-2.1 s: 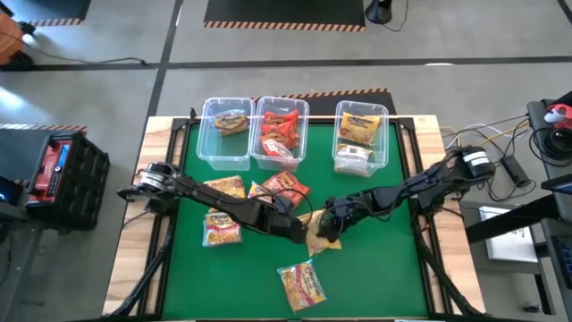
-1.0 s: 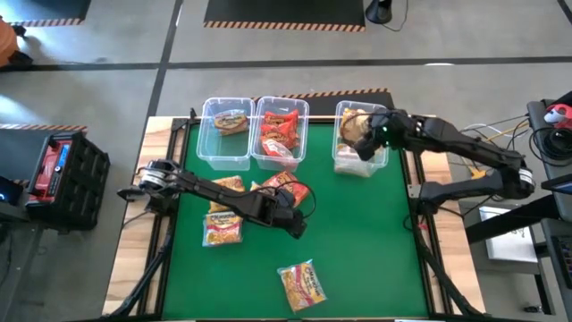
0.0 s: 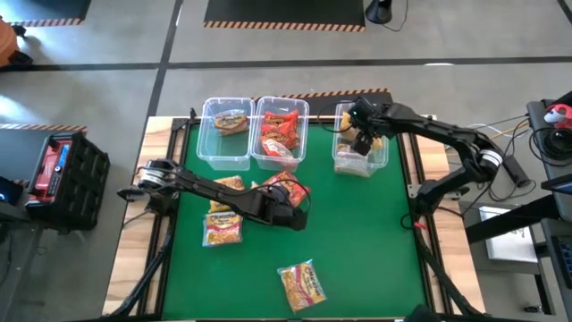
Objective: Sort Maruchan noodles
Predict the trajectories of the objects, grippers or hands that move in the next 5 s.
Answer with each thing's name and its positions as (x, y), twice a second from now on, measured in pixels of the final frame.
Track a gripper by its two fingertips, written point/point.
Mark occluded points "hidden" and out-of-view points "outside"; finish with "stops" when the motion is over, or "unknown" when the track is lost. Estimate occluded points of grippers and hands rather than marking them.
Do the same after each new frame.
pink and light blue ramen packet: (222, 229) (222, 229) (222, 229) (224, 230) (236, 233) (244, 234) (242, 227) (242, 229) (253, 233) (272, 240) (284, 244)
robot's left gripper: (286, 212)/(294, 214) (263, 205)/(271, 206) (224, 229)/(233, 231) (224, 239)/(233, 240) (248, 252)/(256, 255) (250, 255)/(258, 259) (248, 260)/(257, 262) (254, 261)/(262, 259) (241, 239)/(250, 236) (257, 248)/(265, 247) (278, 252)/(286, 254)
robot's right gripper: (364, 134)/(370, 126) (358, 111)/(365, 103) (349, 136)/(352, 128) (335, 161)/(336, 153) (328, 173)/(330, 165) (298, 199)/(300, 192) (272, 212)/(272, 205) (268, 214)/(268, 209) (277, 226)/(276, 221) (295, 226)/(293, 220) (304, 220)/(301, 213)

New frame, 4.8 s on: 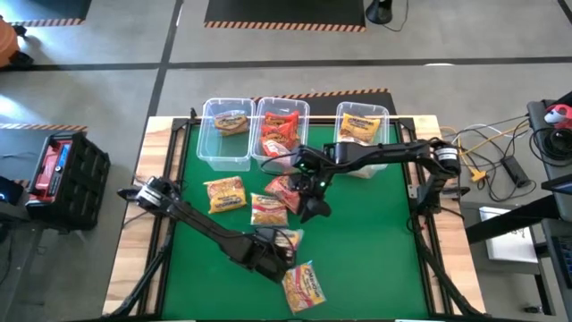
pink and light blue ramen packet: (283, 244) (286, 243) (285, 241) (282, 233) (288, 228) (292, 225) (293, 226) (292, 226) (289, 227) stops
robot's left gripper: (274, 254)/(282, 256) (280, 260)/(289, 259) (275, 261)/(283, 258) (269, 253)/(277, 250) (272, 249)/(279, 246) (284, 242)/(291, 239) (283, 237)/(291, 233) (277, 239)/(285, 236) stops

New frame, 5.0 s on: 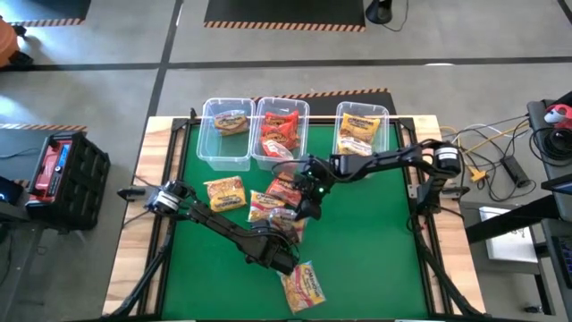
pink and light blue ramen packet: (285, 225) (285, 225) (285, 225) (284, 224) (284, 225) (284, 225) (272, 198) (256, 164) (240, 136) (231, 125) (230, 127)
robot's left gripper: (273, 240)/(281, 237) (273, 241)/(281, 237) (273, 241)/(281, 238) (273, 241)/(281, 238) (274, 240)/(282, 237) (275, 239)/(283, 237) (273, 246)/(281, 243) (269, 248)/(277, 246) (257, 237)/(266, 236) (248, 229)/(257, 227) (249, 230)/(258, 228)
robot's right gripper: (295, 219)/(296, 213) (293, 217)/(293, 208) (291, 215)/(292, 205) (295, 227)/(295, 217) (293, 224)/(294, 217) (292, 222)/(293, 219) (292, 216)/(293, 213) (274, 184)/(273, 181) (252, 134)/(253, 129) (240, 127)/(242, 123) (240, 125)/(241, 121)

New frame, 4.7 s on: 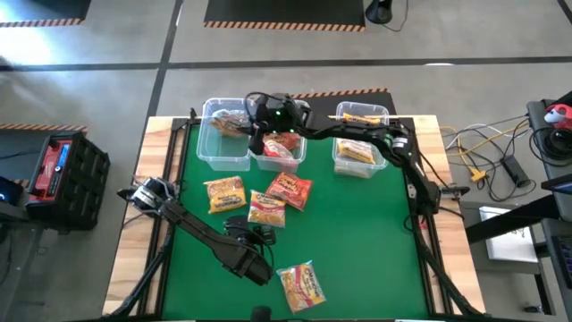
pink and light blue ramen packet: (302, 286) (302, 286) (302, 286) (302, 286) (302, 286) (302, 286) (302, 286) (302, 286) (307, 277) (315, 261) (320, 246)
robot's left gripper: (248, 229)/(257, 228) (250, 230)/(259, 229) (253, 233)/(262, 231) (257, 228)/(266, 227) (273, 218)/(282, 217) (304, 273)/(311, 274) (288, 288)/(296, 288) (282, 284)/(291, 285) (291, 295)/(299, 296) (303, 271)/(311, 270) (305, 249)/(313, 248)
robot's right gripper: (240, 125)/(242, 121) (241, 120)/(243, 116) (246, 119)/(249, 112) (282, 129)/(283, 123) (327, 165)/(327, 160) (339, 197)/(340, 192) (336, 232)/(335, 228) (337, 263)/(336, 259) (328, 286)/(327, 283) (324, 296)/(323, 292) (327, 277)/(327, 272)

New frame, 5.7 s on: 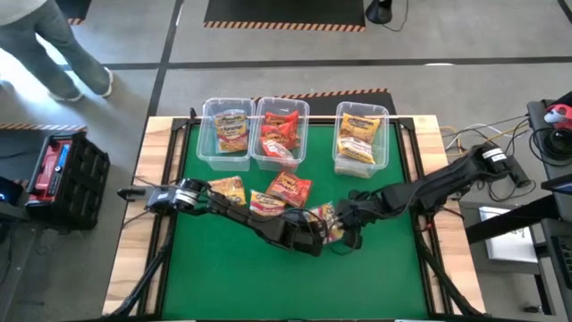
robot's left gripper: (307, 231)/(315, 229) (307, 235)/(314, 234) (309, 229)/(317, 230) (301, 228)/(309, 229) (298, 228)/(306, 230) stops
robot's right gripper: (338, 227)/(339, 223) (340, 212)/(341, 207) (339, 207)/(340, 202) (336, 202)/(337, 199) (336, 215)/(340, 208) (326, 216)/(330, 209) (327, 217)/(332, 210) (324, 216)/(328, 211) (322, 214)/(327, 209) (324, 214)/(329, 210) (319, 219)/(323, 215)

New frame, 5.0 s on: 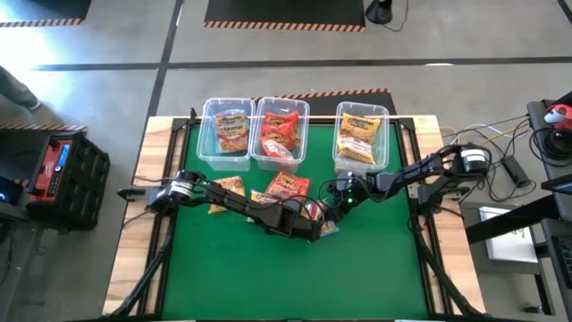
pink and light blue ramen packet: (318, 220) (318, 220) (317, 220) (318, 219) (319, 217) (319, 214) (319, 213) (319, 215) (318, 217) (313, 212) (308, 204)
robot's left gripper: (295, 228)/(303, 229) (295, 227)/(303, 228) (297, 227)/(305, 228) (297, 224)/(305, 225) (300, 220)/(308, 222) (290, 218)/(298, 220) (295, 213)/(303, 215) (303, 210)/(310, 216) (305, 216)/(309, 224) (301, 202)/(303, 210) (300, 201)/(303, 209)
robot's right gripper: (319, 219)/(323, 215) (319, 220)/(322, 217) (319, 220)/(321, 218) (319, 220)/(321, 217) (319, 215)/(321, 212) (323, 212)/(324, 209) (321, 212)/(323, 208) (321, 212)/(322, 207) (326, 217)/(326, 212) (316, 205)/(316, 199) (313, 200)/(314, 195)

